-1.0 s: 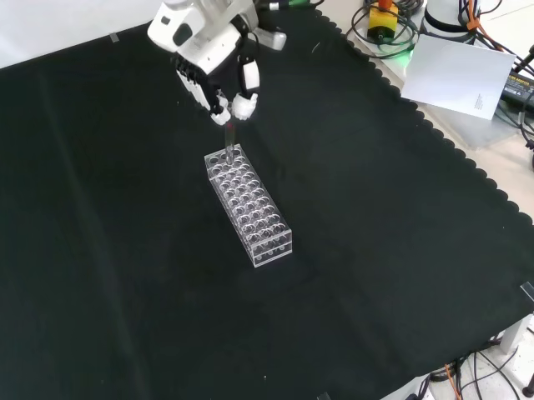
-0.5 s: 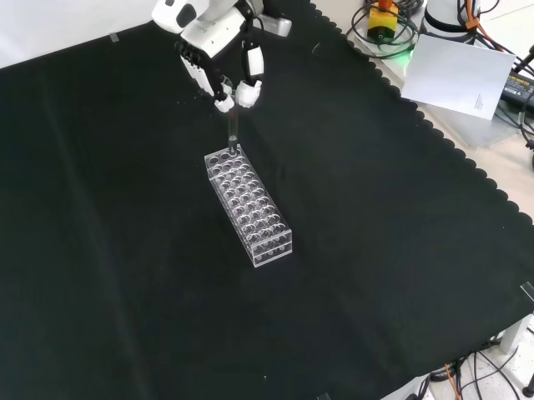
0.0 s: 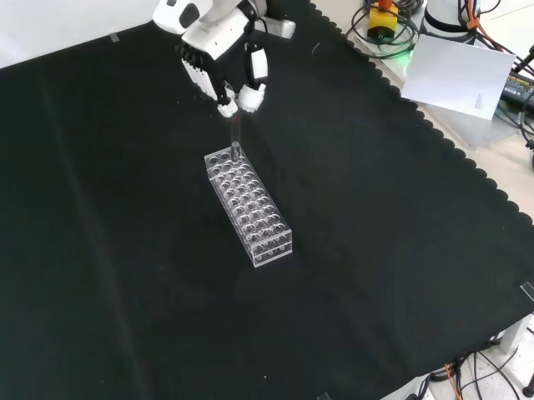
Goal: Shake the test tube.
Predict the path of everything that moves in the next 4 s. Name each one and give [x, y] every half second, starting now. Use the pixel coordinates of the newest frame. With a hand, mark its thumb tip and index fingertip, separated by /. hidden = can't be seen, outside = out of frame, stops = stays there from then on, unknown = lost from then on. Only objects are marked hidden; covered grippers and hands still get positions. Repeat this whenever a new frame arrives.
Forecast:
clear glass test tube: [236, 128] [246, 148] [230, 123] [216, 97] [225, 116] [235, 135] [233, 133] [223, 118] [213, 102]
white five-fingered robot hand: [244, 105]/[231, 112] [255, 121]/[244, 127] [238, 101]/[226, 108] [223, 77]/[210, 82] [233, 94]/[220, 100] [243, 111]/[231, 118] [241, 109]/[229, 116] [231, 95]/[218, 102] [221, 81]/[208, 87]

